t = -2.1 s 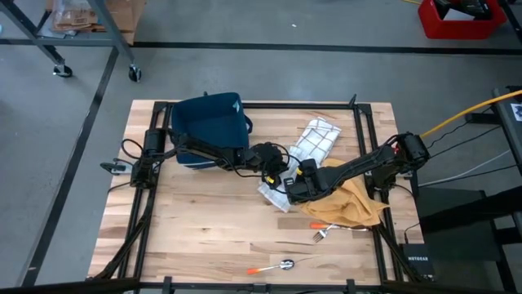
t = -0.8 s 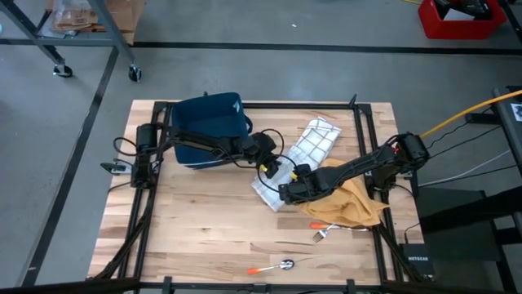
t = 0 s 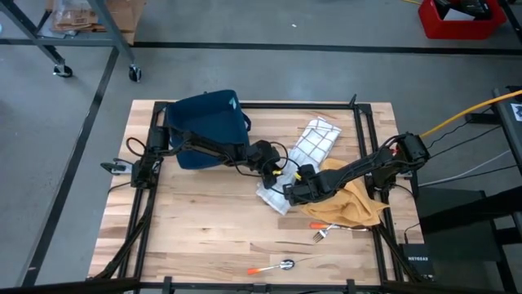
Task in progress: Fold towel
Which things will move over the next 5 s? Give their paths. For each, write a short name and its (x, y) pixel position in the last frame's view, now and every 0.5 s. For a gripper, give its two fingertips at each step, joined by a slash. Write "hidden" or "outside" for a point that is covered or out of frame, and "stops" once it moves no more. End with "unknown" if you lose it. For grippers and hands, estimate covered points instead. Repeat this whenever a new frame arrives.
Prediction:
robot's left gripper: (281, 171)/(282, 175) (286, 176)/(286, 176) (294, 174)/(294, 174) (300, 162)/(300, 162) (293, 171)/(293, 171) (287, 164)/(287, 165) (287, 159)/(287, 159) (284, 158)/(284, 158) (280, 147)/(283, 155) (275, 170)/(276, 177) (266, 186)/(266, 192)
robot's right gripper: (299, 186)/(300, 186) (294, 182)/(294, 182) (302, 172)/(302, 172) (309, 162)/(309, 162) (307, 171)/(307, 171) (305, 180)/(312, 178) (304, 177)/(309, 176) (305, 175)/(309, 173) (302, 182)/(308, 181) (299, 175)/(304, 175) (311, 168)/(315, 168)

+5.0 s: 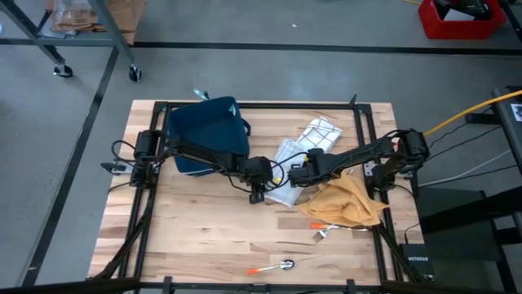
dark blue bin: (208, 136) (204, 134) (201, 132) stops
teal-handled utensil: (211, 104) (205, 104) (198, 104) (192, 104) stops
robot's left gripper: (266, 186)/(266, 192) (269, 175)/(270, 182) (269, 157)/(271, 163) (248, 173)/(249, 179) (259, 175)/(260, 182) (267, 165)/(268, 170) (271, 160)/(273, 165) stops
robot's right gripper: (311, 168)/(315, 168) (301, 169)/(305, 169) (295, 181)/(299, 180) (296, 187)/(299, 185) (296, 192)/(300, 191) (320, 173)/(324, 172) (322, 174)/(325, 172) (309, 187)/(313, 186) (306, 190)/(309, 189) (302, 190)/(306, 190) (302, 187)/(306, 187)

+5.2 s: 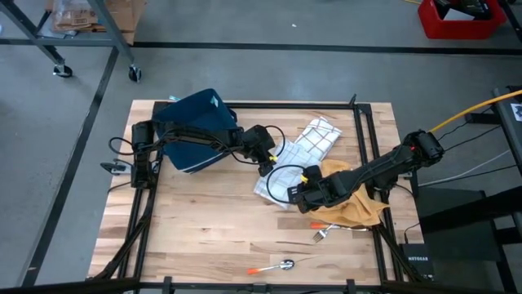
robot's left gripper: (274, 158)/(276, 163) (274, 158)/(276, 163) (274, 158)/(276, 163) (275, 157)/(277, 162) (279, 152)/(282, 157) (280, 152)/(282, 157) (280, 152)/(282, 157) (280, 152)/(282, 157) (270, 147)/(274, 151) (275, 152)/(278, 156) (278, 161)/(280, 165)

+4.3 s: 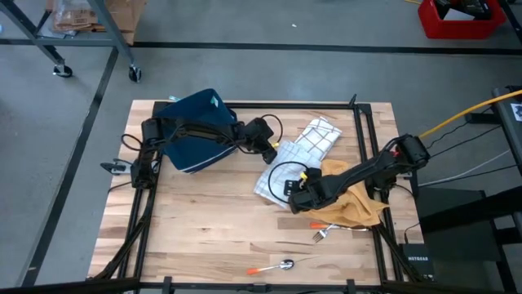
white checked towel: (297, 163) (297, 163) (297, 163) (297, 163) (296, 162) (300, 158) (307, 151) (311, 148) (315, 146) stops
robot's left gripper: (274, 149)/(277, 153) (275, 159)/(278, 163) (279, 165)/(281, 169) (282, 168)/(283, 169) (287, 169)/(287, 169) (294, 161)/(294, 161) (303, 142)/(303, 142) (306, 136)/(306, 136) (311, 135)/(311, 135) (310, 127)/(312, 132) (309, 113)/(312, 119)
robot's right gripper: (294, 187)/(306, 189) (292, 184)/(303, 187) (290, 181)/(301, 183) (293, 181)/(294, 181) (291, 178)/(292, 178) (301, 168)/(302, 168) (312, 154)/(313, 154) (320, 154)/(320, 154) (321, 155)/(322, 155) (322, 156)/(328, 157) (326, 153)/(334, 154)

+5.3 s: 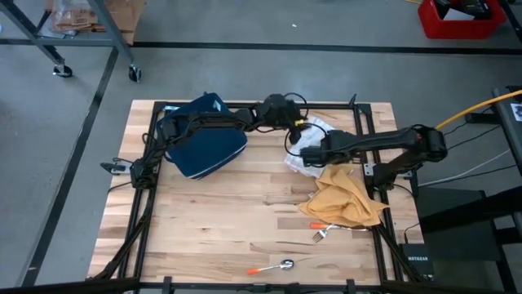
orange towel: (343, 196) (343, 196) (343, 196) (343, 196) (343, 196) (343, 196) (343, 196) (343, 196) (343, 196) (339, 197) (330, 198)
metal fork: (334, 224) (334, 224) (334, 224) (334, 224) (334, 224) (334, 224) (334, 224) (334, 224) (334, 224) (330, 224) (319, 224)
robot's left gripper: (309, 121)/(311, 128) (301, 156)/(301, 163) (293, 165)/(293, 172) (295, 163)/(295, 170) (296, 162)/(296, 170) (296, 171)/(296, 179) (296, 178)/(296, 186) (293, 183)/(292, 190) (300, 205)/(298, 214) (303, 203)/(301, 211) (303, 200)/(302, 205)
robot's right gripper: (330, 153)/(339, 154) (333, 158)/(342, 158) (336, 143)/(345, 144) (333, 139)/(341, 139) (335, 122)/(343, 124) (324, 126)/(332, 127) (325, 134)/(333, 133) (326, 121)/(335, 119) (314, 109)/(323, 108) (307, 110)/(315, 109) (301, 105)/(309, 104)

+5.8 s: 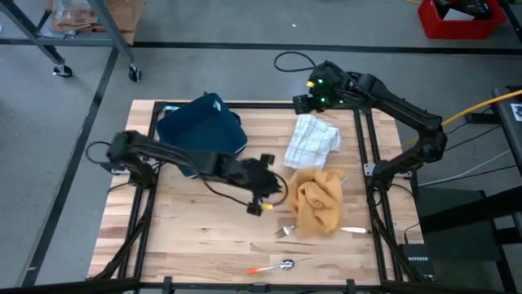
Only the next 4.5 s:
orange towel: (316, 200) (281, 190) (261, 156) (253, 141) (246, 174) (243, 185) (242, 187) stops
metal fork: (301, 224) hidden (257, 206) (248, 202) stops
robot's left gripper: (283, 190)/(283, 191) (264, 133)/(264, 134) (246, 92)/(246, 93) (236, 111)/(236, 112) (224, 162)/(224, 162) (224, 186)/(224, 187) (207, 211)/(207, 211) stops
robot's right gripper: (298, 107)/(306, 106) (290, 119)/(296, 117) (280, 115)/(285, 113) (280, 113)/(285, 111) (270, 140)/(273, 133) (242, 162)/(242, 153) (240, 168)/(241, 159) (237, 154)/(240, 146) (240, 150)/(243, 143) (243, 152)/(245, 146)

